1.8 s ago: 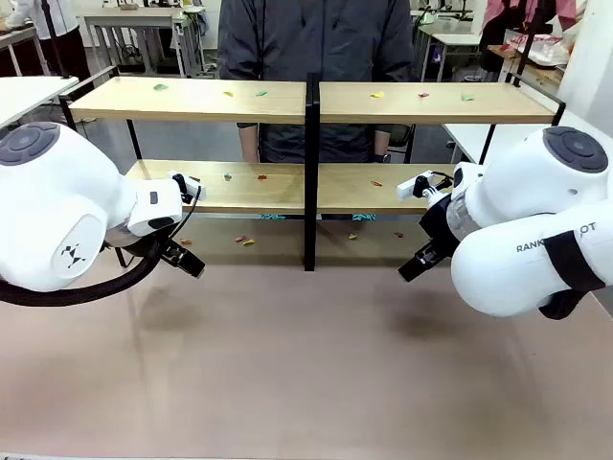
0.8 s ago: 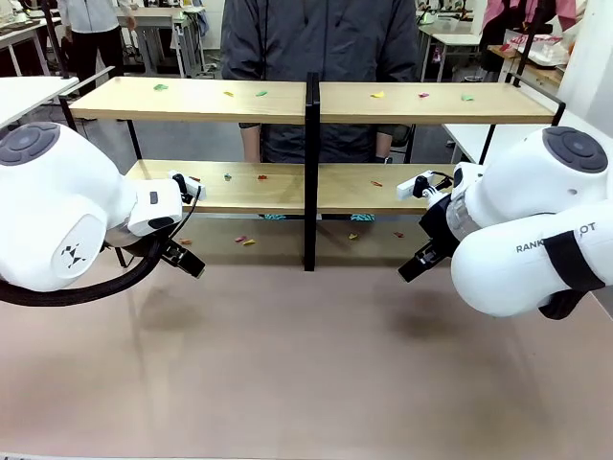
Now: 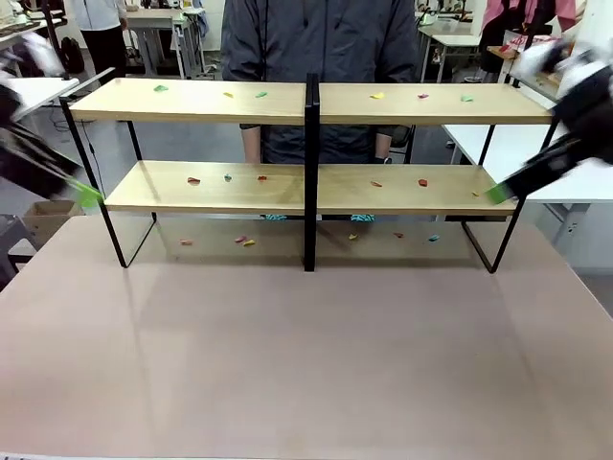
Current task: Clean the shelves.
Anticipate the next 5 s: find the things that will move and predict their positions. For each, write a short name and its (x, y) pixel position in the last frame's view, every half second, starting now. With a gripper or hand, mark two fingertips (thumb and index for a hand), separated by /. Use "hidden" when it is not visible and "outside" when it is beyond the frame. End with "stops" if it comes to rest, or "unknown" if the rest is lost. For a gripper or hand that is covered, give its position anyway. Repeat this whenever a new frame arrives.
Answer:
turquoise microfiber duster: (321, 211) (321, 211) (330, 168) (338, 95) hidden hidden hidden hidden (221, 17) (218, 19) (216, 16)
turquoise microfiber duster: (335, 209) (335, 209) (346, 210) (354, 211) stops
hand on the left: (266, 199)/(261, 211) (266, 199)/(261, 211) (281, 139)/(281, 153) (293, 65)/(302, 81) outside outside outside (264, 1)/(252, 1) (272, 4)/(254, 3) stops
robot's left gripper: (85, 199)/(72, 171) outside (15, 78)/(6, 59) (30, 88)/(19, 70) (30, 90)/(19, 72) (34, 94)/(23, 76) (33, 93)/(22, 76) (33, 93)/(22, 76) (42, 91)/(30, 84) outside/(119, 47) outside/(144, 55)
robot's right gripper: (536, 167)/(499, 190) outside/(599, 141) outside/(596, 139) outside outside stops

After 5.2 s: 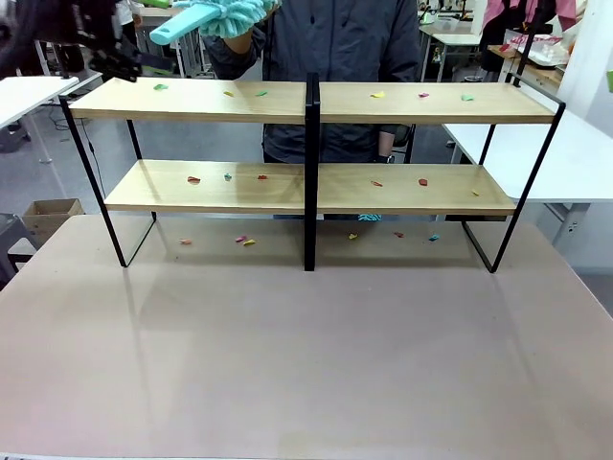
turquoise microfiber duster: (216, 14) (216, 12) (216, 13) (218, 5) (216, 11) (92, 11) hidden hidden hidden (86, 58) (108, 120)
turquoise microfiber duster: (354, 211) (354, 211) (354, 211) (354, 211) (359, 211) hidden hidden hidden hidden (300, 185) (295, 126)
hand on the left: (275, 6)/(259, 3) (277, 5)/(260, 3) (277, 5)/(260, 3) (278, 5)/(262, 3) (269, 7)/(296, 3) (302, 154)/(303, 166) (276, 199)/(273, 214) (265, 204)/(261, 218) (273, 199)/(269, 213) (281, 167)/(274, 179) (281, 100)/(273, 110)
hand on the right: (371, 196)/(375, 210) (371, 196)/(375, 210) (371, 196)/(375, 210) (372, 196)/(376, 210) (374, 196)/(379, 210) (375, 191)/(378, 205) (375, 200)/(380, 216) (379, 204)/(384, 218) (375, 199)/(379, 214) (378, 192)/(380, 206) (383, 191)/(386, 205)
robot's left gripper: (163, 7)/(169, 66) outside/(204, 49) (213, 8)/(213, 24) (216, 3)/(216, 9) (220, 4)/(220, 13) (35, 5)/(40, 18) outside outside outside outside outside

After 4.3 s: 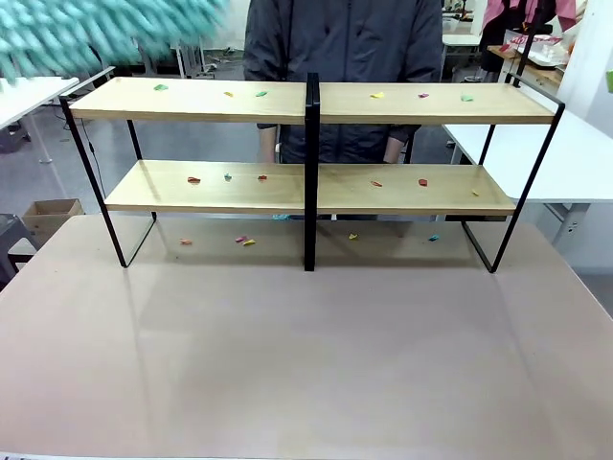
turquoise microfiber duster: (77, 34) (99, 95) (121, 157) (144, 205) (170, 198) (195, 191) (216, 192) (218, 198) (187, 202) (125, 209) (127, 196)
turquoise microfiber duster: (302, 209) (297, 150) (293, 91) (281, 44) (241, 46) (201, 47) (155, 48) (132, 48) (140, 28) (261, 40) (286, 146)
yellow paper scrap: (228, 93) (228, 93) (228, 93) (228, 93) hidden hidden hidden (85, 238) (85, 238) hidden hidden
hand on the left: (281, 194)/(275, 206) (281, 126)/(274, 138) (281, 59)/(272, 69) (276, 6)/(266, 14) (250, 9)/(239, 13) (224, 11)/(212, 12) (193, 14)/(179, 12) (178, 15)/(164, 13) (187, 8)/(179, 18) (230, 19)/(227, 40) (262, 130)/(257, 145)
hand on the right: (375, 193)/(378, 206) (381, 192)/(383, 205) (386, 191)/(389, 205) (389, 190)/(392, 204) (388, 190)/(391, 205) (386, 191)/(389, 205) (385, 191)/(388, 205) (386, 191)/(389, 205) (388, 191)/(390, 205) (391, 191)/(394, 205) (385, 194)/(388, 207)
robot's left gripper: outside outside outside (87, 226)/(85, 229) (124, 230)/(121, 234) (159, 229)/(156, 233) (205, 211)/(201, 215) (212, 224)/(208, 228) (183, 234)/(178, 236) (116, 246)/(109, 249) (115, 219)/(107, 221)

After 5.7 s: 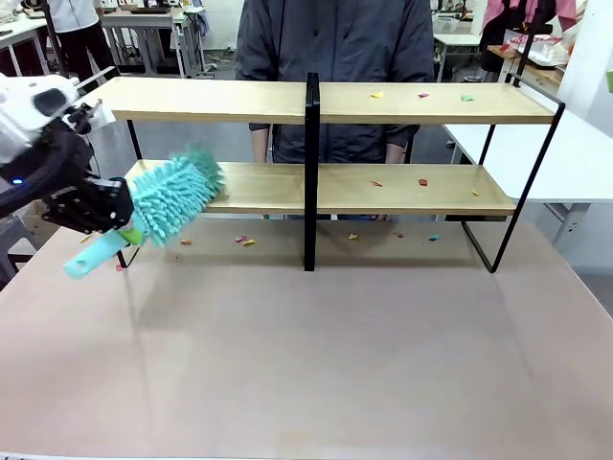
turquoise microfiber duster: (148, 211) (85, 171) (37, 52) (38, 27) (43, 29) (43, 29) (62, 125) (80, 220) (124, 274) (207, 262) (290, 251)
turquoise microfiber duster: hidden hidden (302, 209) (314, 209) (347, 98) (333, 36) (357, 47) (381, 59) (411, 65) (450, 66) (488, 67)
hand on the left: (272, 199)/(267, 216) (274, 199)/(270, 216) (279, 195)/(274, 210) (298, 187)/(292, 201) (314, 67)/(306, 80) (325, 7)/(320, 15) (352, 16)/(352, 20) (379, 26)/(383, 25) (404, 35)/(412, 30) (428, 42)/(435, 34) (452, 50)/(459, 38)
hand on the right: (379, 203)/(382, 218) (381, 203)/(385, 218) (385, 196)/(388, 210) (394, 192)/(397, 206) (397, 191)/(400, 205) stops
robot's left gripper: (136, 240)/(130, 242) outside outside outside outside outside outside outside outside (283, 289)/(279, 290) (278, 283)/(273, 285)

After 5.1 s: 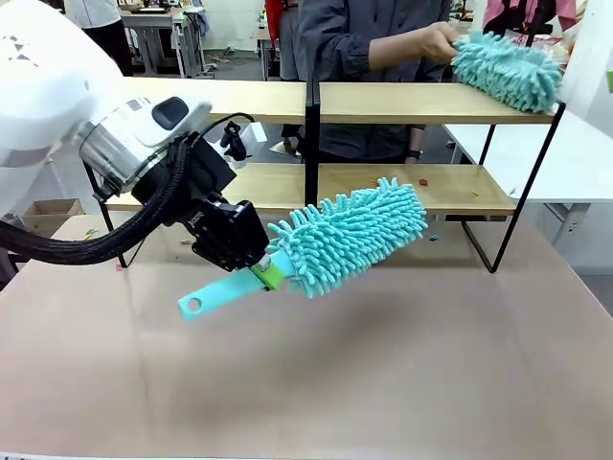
turquoise microfiber duster: (306, 249) (316, 235) (326, 220) (335, 206) (354, 192) (391, 195) (441, 201) (455, 211) (423, 217) (407, 207) (188, 102)
turquoise microfiber duster: (496, 67) hidden hidden hidden hidden (302, 209) hidden (331, 201) (366, 198) (445, 206) (421, 192)
yellow paper scrap: hidden hidden hidden (489, 253) (489, 253) (489, 253) (489, 253) (489, 253) (489, 253) (489, 253) (507, 255)
orange paper scrap: (376, 183) (376, 183) (376, 183) (376, 183) hidden hidden hidden hidden (472, 286) stops
red paper scrap: (422, 182) (422, 182) (422, 182) (422, 182) (422, 182) hidden (470, 192) (512, 228) (488, 281) stops
yellow paper scrap: (475, 193) (475, 193) (475, 193) (475, 193) (475, 193) (475, 193) (475, 193) (516, 223) (513, 289) stops
yellow paper scrap: hidden hidden hidden (353, 236) hidden (353, 236) (353, 236) (353, 236) hidden hidden (475, 241)
red paper scrap: hidden hidden hidden (398, 235) (398, 235) (398, 235) (398, 235) hidden hidden hidden (483, 241)
hand on the left: (457, 52)/(464, 39) outside outside outside outside outside outside (344, 159)/(331, 161) outside (437, 159)/(428, 166) (415, 153)/(402, 159)
hand on the right: (398, 189)/(401, 203) (394, 192)/(397, 206) (390, 195)/(393, 210) (386, 198)/(389, 213) (385, 202)/(388, 218) outside outside outside outside (416, 184)/(418, 198) (415, 184)/(418, 198)
robot's left gripper: (280, 284)/(275, 285) (344, 285)/(337, 286) (345, 255)/(336, 256) (340, 233)/(332, 234) (358, 222)/(350, 223) (394, 226)/(387, 226) (432, 234)/(425, 233) (432, 241)/(425, 239) (392, 244)/(386, 242) (365, 236)/(360, 234) (158, 149)/(154, 149)

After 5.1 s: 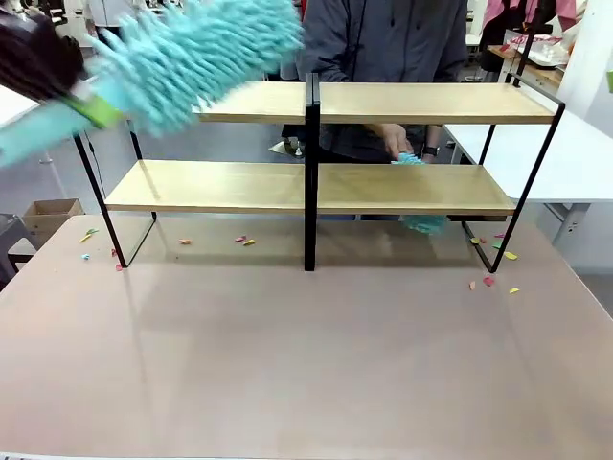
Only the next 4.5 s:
turquoise microfiber duster: (144, 81) (26, 17) (24, 16) (24, 16) (28, 37) (47, 145) (65, 253) (88, 310) (106, 305) (112, 316)
turquoise microfiber duster: (417, 190) (353, 180) (299, 206) (282, 198) (261, 192) (227, 193) (193, 194) (216, 192) (282, 200) hidden
orange paper scrap: (186, 241) (186, 241) (186, 241) (186, 241) (181, 241) (158, 241) (135, 241) (121, 241) stops
pink paper scrap: (240, 239) (240, 239) (240, 239) (240, 239) (232, 239) (189, 238) (146, 237) (121, 237) hidden hidden
hand on the left: (411, 151)/(397, 158) (340, 161)/(331, 172) (280, 192)/(273, 204) (264, 175)/(255, 185) (249, 161)/(238, 170) (235, 159)/(224, 164) (221, 157)/(209, 159) (234, 153)/(222, 156) (265, 176)/(257, 186) (271, 199)/(266, 213)
hand on the right: (415, 184)/(418, 198) (408, 188)/(411, 203) (387, 200)/(390, 216) (380, 201)/(383, 217) (375, 202)/(379, 217) (377, 198)/(380, 213) (379, 195)/(382, 209) (380, 193)/(383, 207) (379, 196)/(381, 211) (383, 201)/(386, 217)
robot's left gripper: (109, 121)/(104, 123) outside outside outside outside outside outside outside (11, 325)/(12, 327) (5, 312)/(10, 324)
robot's right gripper: outside outside outside outside outside (552, 157)/(533, 129) (568, 194)/(555, 148) (558, 189)/(544, 146) stops

